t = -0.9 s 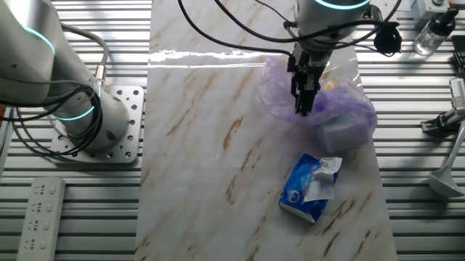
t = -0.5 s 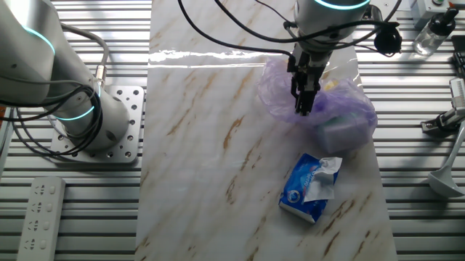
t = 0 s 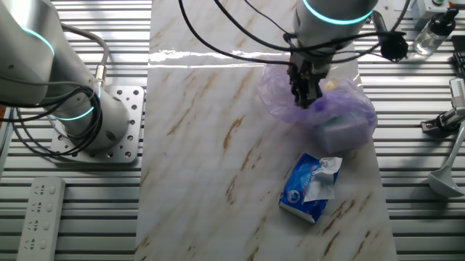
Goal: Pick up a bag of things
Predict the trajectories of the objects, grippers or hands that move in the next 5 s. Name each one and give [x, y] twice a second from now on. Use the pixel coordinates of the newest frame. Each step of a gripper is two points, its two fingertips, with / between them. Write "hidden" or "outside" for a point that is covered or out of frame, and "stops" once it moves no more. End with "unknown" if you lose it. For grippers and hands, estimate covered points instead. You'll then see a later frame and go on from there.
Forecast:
gripper: [294, 82]/[299, 104] [296, 91]/[297, 94] [296, 91]/[296, 91] [296, 91]/[296, 91] [296, 88]/[297, 92] [300, 81]/[307, 96] [317, 81]/[327, 102] [338, 83]/[350, 106] [346, 86]/[359, 112] [337, 94]/[350, 120] [331, 101]/[341, 122]

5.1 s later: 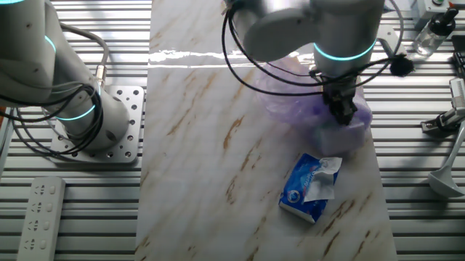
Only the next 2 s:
filled purple plastic bag: [318, 108] [324, 103] [320, 86] [313, 74] [306, 58]
gripper: [331, 100]/[341, 122] [338, 105]/[342, 112] [339, 99]/[339, 100] [329, 84]/[329, 85] [323, 64]/[324, 65]

